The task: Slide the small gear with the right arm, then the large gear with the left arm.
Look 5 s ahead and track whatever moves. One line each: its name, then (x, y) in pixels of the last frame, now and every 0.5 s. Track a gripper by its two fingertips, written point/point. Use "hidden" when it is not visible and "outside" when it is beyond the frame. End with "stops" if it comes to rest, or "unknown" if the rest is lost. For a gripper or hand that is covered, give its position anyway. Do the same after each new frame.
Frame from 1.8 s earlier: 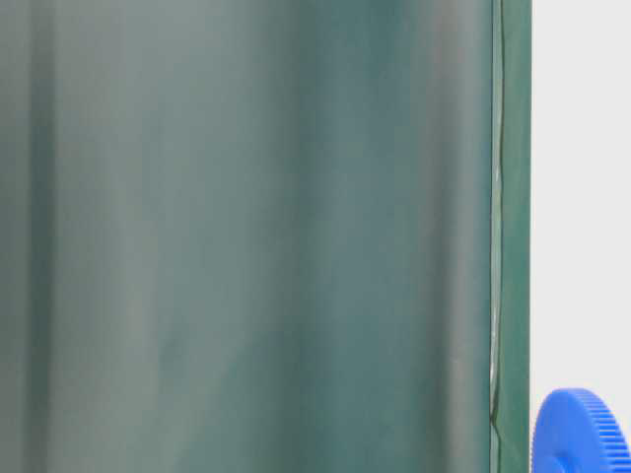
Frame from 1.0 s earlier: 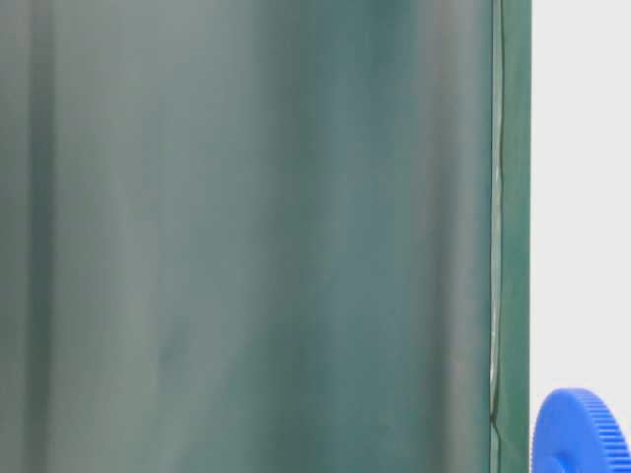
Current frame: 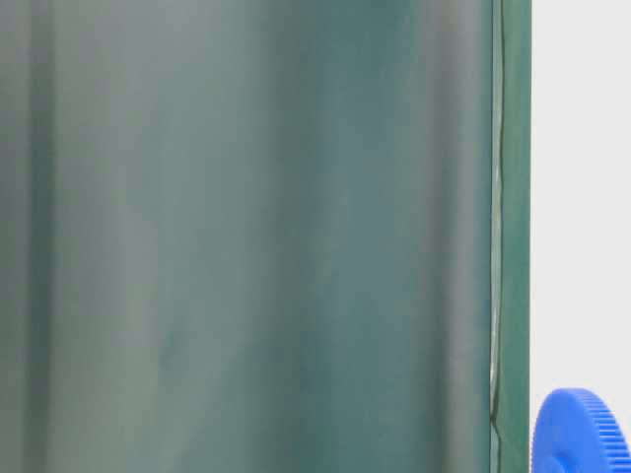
large blue gear: (578, 440) (578, 440) (578, 440) (578, 440) (578, 440) (578, 443) (578, 447) (576, 454) stops
small blue gear: hidden hidden hidden hidden hidden hidden (587, 324) (588, 340) (589, 355) (588, 298) (588, 169)
right gripper: outside outside outside outside outside outside (555, 326)/(555, 320) (557, 343)/(557, 337) (558, 358)/(558, 352) (558, 358)/(558, 352) outside

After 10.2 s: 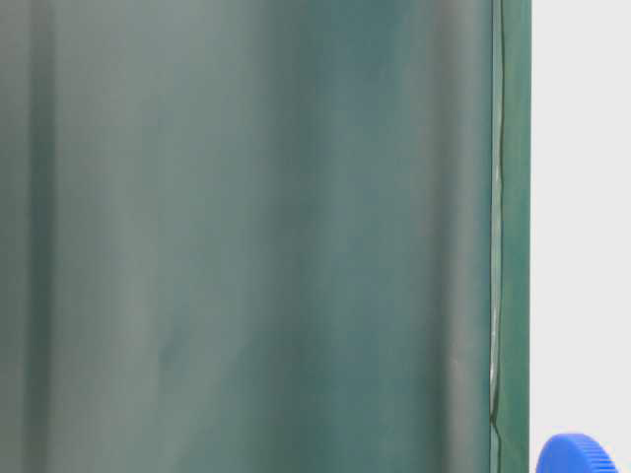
large blue gear: (575, 458) (575, 451) (575, 453) (580, 410) (585, 257) (586, 98) (588, 77) (590, 68) (593, 138) (587, 339) (584, 412)
left gripper: outside outside outside outside (554, 257)/(552, 251) (556, 95)/(553, 89) (559, 64)/(555, 59) (563, 50)/(559, 44) (567, 134)/(564, 128) (558, 342)/(555, 335) (558, 439)/(554, 433)

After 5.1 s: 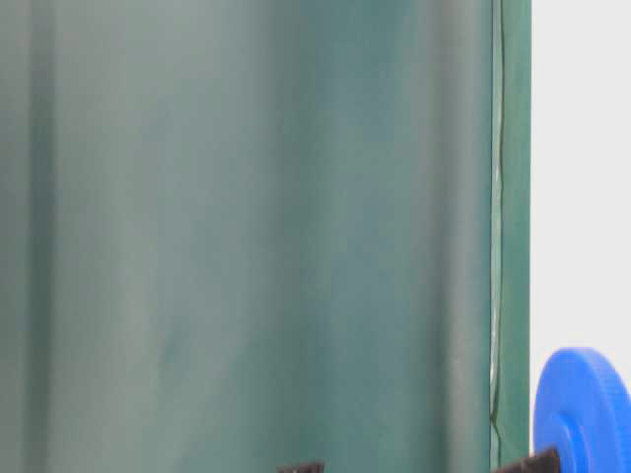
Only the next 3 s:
large blue gear: (584, 426) (584, 457) stops

